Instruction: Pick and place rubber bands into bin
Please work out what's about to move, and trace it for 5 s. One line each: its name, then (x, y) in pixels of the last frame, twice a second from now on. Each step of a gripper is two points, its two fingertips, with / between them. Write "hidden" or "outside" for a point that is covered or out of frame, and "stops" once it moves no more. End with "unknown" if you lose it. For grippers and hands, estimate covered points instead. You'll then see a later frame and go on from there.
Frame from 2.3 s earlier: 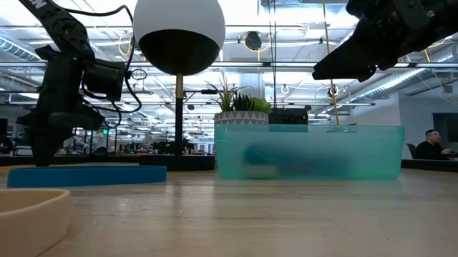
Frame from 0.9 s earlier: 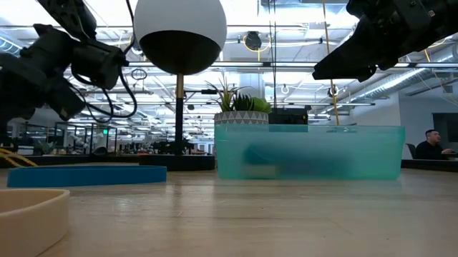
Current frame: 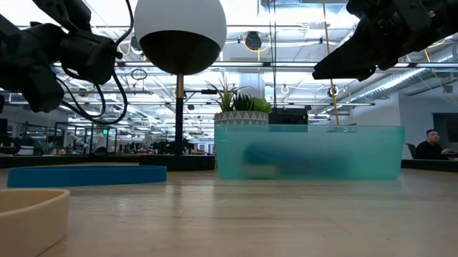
thin yellow rubber band: hidden hidden hidden (80, 84) (212, 43) (262, 80) (265, 127) (266, 145) hidden hidden hidden
robot's left gripper: outside outside outside outside outside (265, 41)/(265, 41) (271, 101)/(271, 101) (271, 116)/(272, 115) (269, 117)/(275, 115) (272, 124)/(280, 118) (271, 122)/(274, 123)
robot's right gripper: (319, 70)/(317, 75) (319, 70)/(317, 74) (319, 70)/(317, 74) (319, 70)/(317, 74) (319, 70)/(317, 75) (327, 82)/(325, 87) (327, 78)/(324, 83) (327, 78)/(324, 83) (328, 69)/(324, 75) stops

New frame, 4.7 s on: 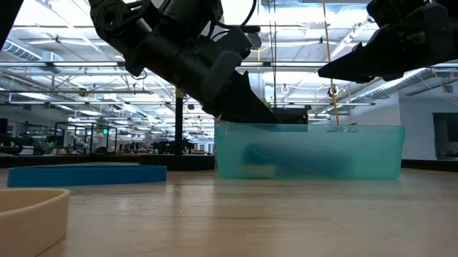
wide blue rubber band: (87, 176) (87, 176) (87, 176) (87, 176) (87, 176) (87, 176) (87, 176) (85, 176) (92, 158) (190, 88) (241, 84)
robot's left gripper: (271, 124)/(278, 121) (259, 112)/(262, 113) (212, 49)/(211, 38) (118, 77)/(114, 65) (49, 150)/(55, 152) (48, 164)/(62, 171) (43, 180)/(57, 185) (58, 183)/(58, 184) (82, 138)/(81, 138) (191, 28)/(190, 26) (255, 43)/(255, 43)
robot's right gripper: (327, 70)/(322, 73) (327, 71)/(322, 71) (328, 75)/(323, 75) (329, 79)/(323, 78) stops

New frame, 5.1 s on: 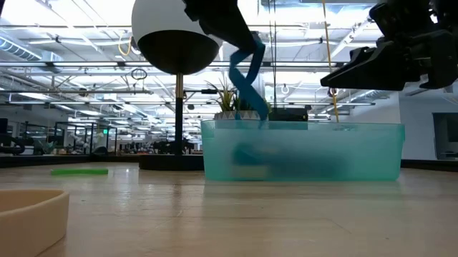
wide blue rubber band: (248, 87) (250, 131) (250, 145) (250, 148) (254, 149) (258, 150) stops
robot's left gripper: (255, 49)/(255, 49) (256, 107)/(256, 107) (254, 138)/(254, 139) (256, 136)/(260, 137) (258, 131)/(263, 135) (243, 77)/(249, 72) outside outside (139, 18)/(145, 10) (117, 51)/(115, 34) (110, 105)/(108, 87)
robot's right gripper: (330, 83)/(325, 82) (332, 87)/(326, 85) (332, 89)/(326, 87) (332, 89)/(326, 87) (332, 89)/(326, 87) (333, 92)/(327, 90) (333, 90)/(327, 89) (349, 58)/(338, 65) (372, 56)/(360, 63) (383, 48)/(369, 57) (383, 52)/(369, 59)

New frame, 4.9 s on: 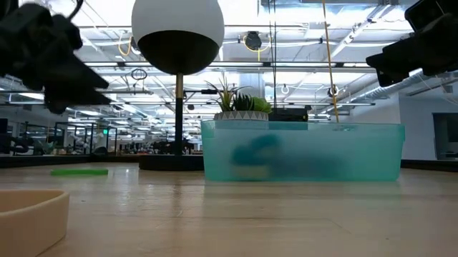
green rubber band: (79, 172) (79, 172) (79, 172) (79, 172) (81, 169) (88, 168) (90, 159) (118, 70) (184, 19) (249, 76) (267, 108)
robot's left gripper: (112, 99)/(109, 83) (109, 107)/(106, 90) (110, 120)/(106, 108) (102, 155)/(98, 151) (98, 177)/(93, 180) (94, 180)/(92, 181) (107, 167)/(106, 167) (140, 49)/(139, 49) outside (285, 61)/(285, 60) (286, 115)/(287, 115)
robot's right gripper: (383, 51)/(369, 59) (383, 61)/(369, 67) (378, 63)/(366, 69) stops

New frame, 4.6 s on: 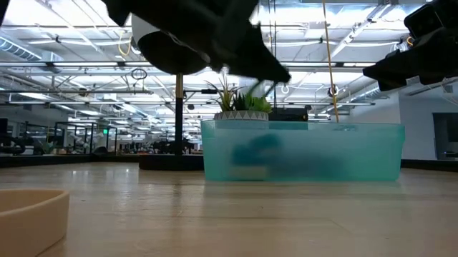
green rubber band: (261, 91) (269, 112) (276, 133) (281, 145) hidden hidden hidden hidden hidden hidden hidden
robot's left gripper: (289, 78)/(289, 78) (286, 114)/(287, 114) (283, 115)/(289, 114) (272, 94)/(282, 88) (231, 41)/(211, 22) (141, 1)/outside (119, 96)/(34, 85) (87, 197)/outside (124, 179)/(47, 180) (110, 191)/(31, 202) (85, 204)/(48, 213)
robot's right gripper: (378, 64)/(366, 70) (378, 66)/(366, 71) (378, 66)/(366, 71) (378, 65)/(366, 71) (378, 65)/(366, 71) (378, 65)/(366, 71) (378, 65)/(366, 71) (369, 65)/(360, 70) (371, 70)/(361, 75) stops

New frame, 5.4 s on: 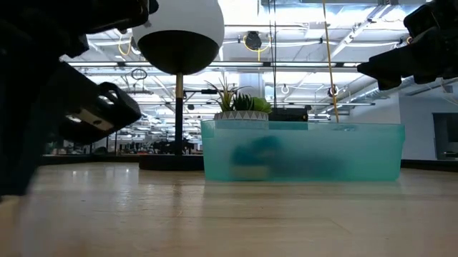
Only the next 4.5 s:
wide tan rubber band: (7, 225) (199, 112) (273, 56) (290, 103) (295, 132) (298, 144) (305, 150) (315, 161) stops
robot's left gripper: outside outside outside (295, 70)/(296, 70) (285, 120)/(286, 120) (286, 124)/(289, 124) (286, 124)/(290, 123) (281, 118)/(292, 116) (216, 94)/(214, 88) (58, 115)/(48, 112)

